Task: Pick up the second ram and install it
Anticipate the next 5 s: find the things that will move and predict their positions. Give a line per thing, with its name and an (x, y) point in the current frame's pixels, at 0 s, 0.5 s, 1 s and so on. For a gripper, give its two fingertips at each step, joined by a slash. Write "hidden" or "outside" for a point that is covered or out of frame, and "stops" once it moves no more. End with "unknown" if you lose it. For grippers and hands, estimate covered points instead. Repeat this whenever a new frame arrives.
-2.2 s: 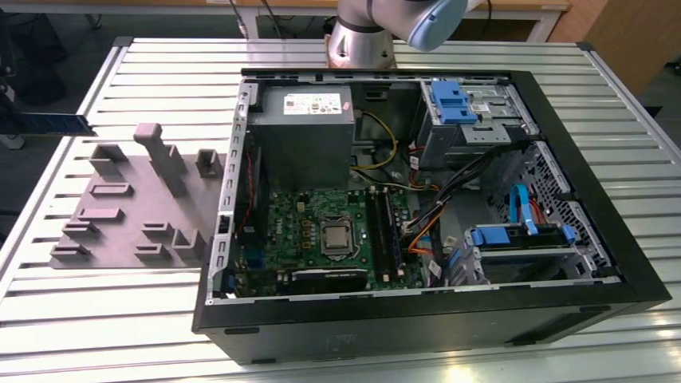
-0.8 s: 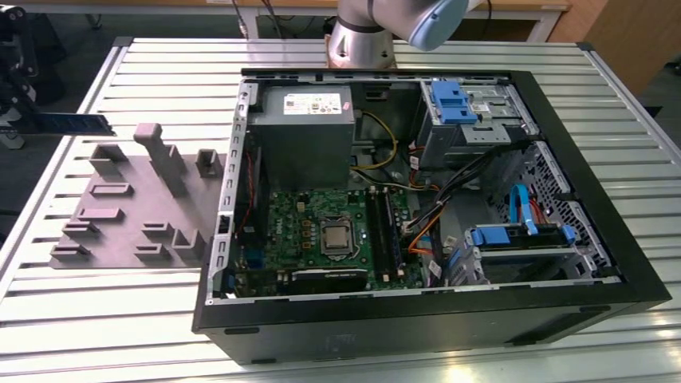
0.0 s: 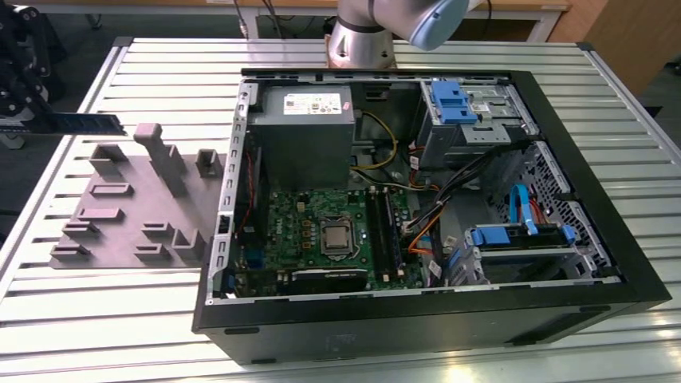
blue RAM stick: (54, 124) (61, 124) (68, 123) (75, 123) (81, 123) (87, 122) (94, 122) (101, 122) (107, 122) (112, 122) (116, 122)
gripper: (48, 130)/(46, 133) (56, 129)/(54, 132) (62, 129)/(61, 132) (69, 129)/(67, 132) (76, 129)/(74, 132) (83, 129)/(81, 132) (88, 129)/(87, 132) (95, 129)/(93, 132) (101, 129)/(99, 131) (105, 128)/(104, 131) (110, 128)/(108, 131)

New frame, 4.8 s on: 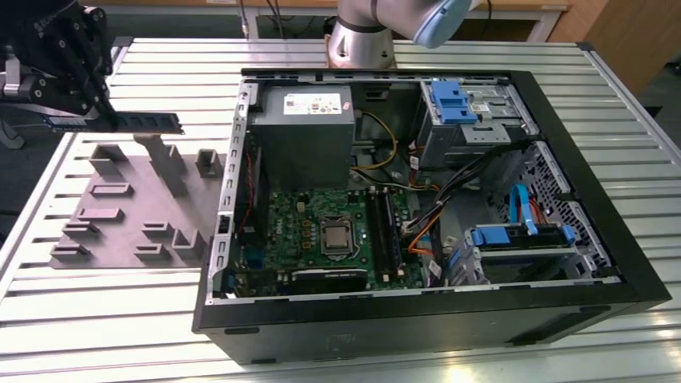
blue RAM stick: (114, 122) (120, 122) (125, 122) (130, 122) (134, 122) (138, 122) (142, 121) (148, 121) (155, 121) (161, 121) (163, 121)
gripper: (108, 128)/(106, 131) (113, 128)/(111, 131) (118, 128)/(117, 131) (122, 128)/(121, 131) (126, 128)/(124, 131) (130, 128)/(129, 131) (135, 128)/(134, 131) (144, 128)/(143, 131) (150, 128)/(149, 130) (154, 127)/(153, 130) (157, 127)/(156, 130)

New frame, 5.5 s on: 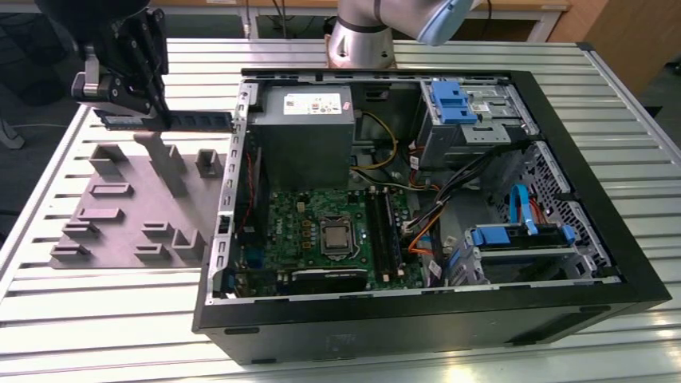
blue RAM stick: (166, 121) (170, 121) (174, 121) (178, 120) (181, 120) (183, 120) (185, 120) (192, 120) (197, 120) (201, 120) (206, 120)
gripper: (161, 127)/(159, 130) (164, 127)/(163, 130) (168, 127)/(166, 130) (172, 127)/(171, 130) (176, 127)/(175, 130) (176, 127)/(175, 130) (179, 127)/(178, 130) (185, 127)/(184, 130) (190, 127)/(189, 130) (195, 127)/(194, 129) (199, 126)/(198, 129)

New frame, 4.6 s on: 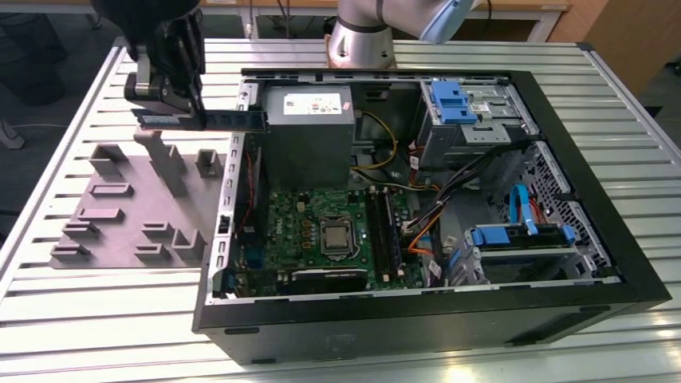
blue RAM stick: (202, 120) (207, 120) (212, 120) (217, 120) (222, 120) (229, 120) (235, 119) (240, 119) (246, 119) (252, 119) (259, 119)
gripper: (195, 127)/(194, 129) (200, 126)/(199, 129) (205, 126)/(204, 129) (210, 126)/(209, 129) (215, 126)/(214, 129) (221, 126)/(221, 129) (227, 126)/(226, 129) (233, 126)/(232, 129) (238, 126)/(237, 129) (243, 126)/(243, 128) (250, 125)/(249, 128)

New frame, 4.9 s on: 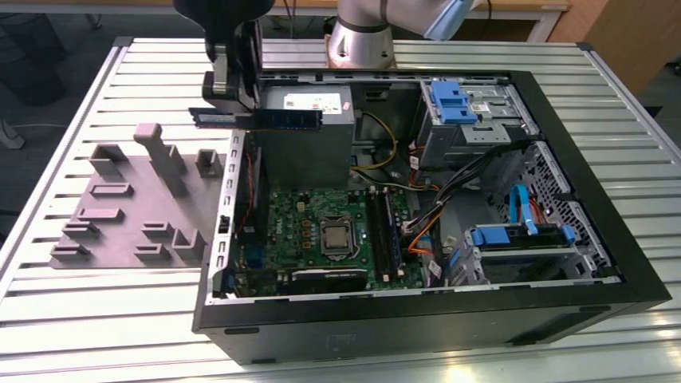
blue RAM stick: (257, 119) (264, 119) (273, 118) (280, 118) (288, 118) (299, 118) (310, 117) (323, 117) (340, 117) (356, 117) (371, 117)
gripper: (249, 125)/(248, 128) (255, 125)/(254, 128) (263, 125)/(262, 128) (271, 125)/(271, 128) (278, 125)/(278, 128) (288, 125)/(288, 128) (302, 124)/(302, 127) (316, 124)/(316, 127) (330, 124)/(330, 127) (344, 124)/(344, 126) (358, 123)/(358, 126)

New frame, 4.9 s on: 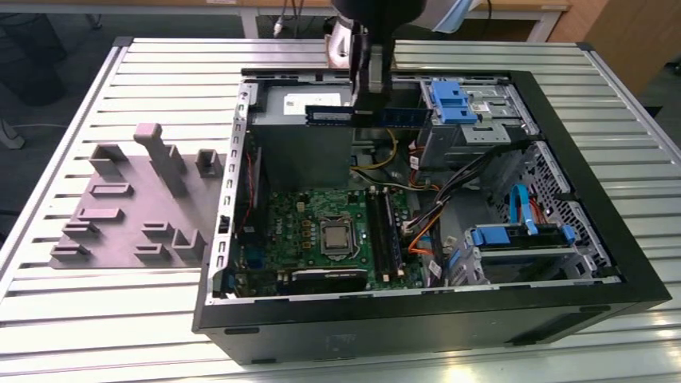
blue RAM stick: (368, 117) (381, 117) (390, 117) (393, 117) stops
gripper: (356, 123)/(356, 126) (369, 123)/(369, 126) (382, 123)/(382, 126) stops

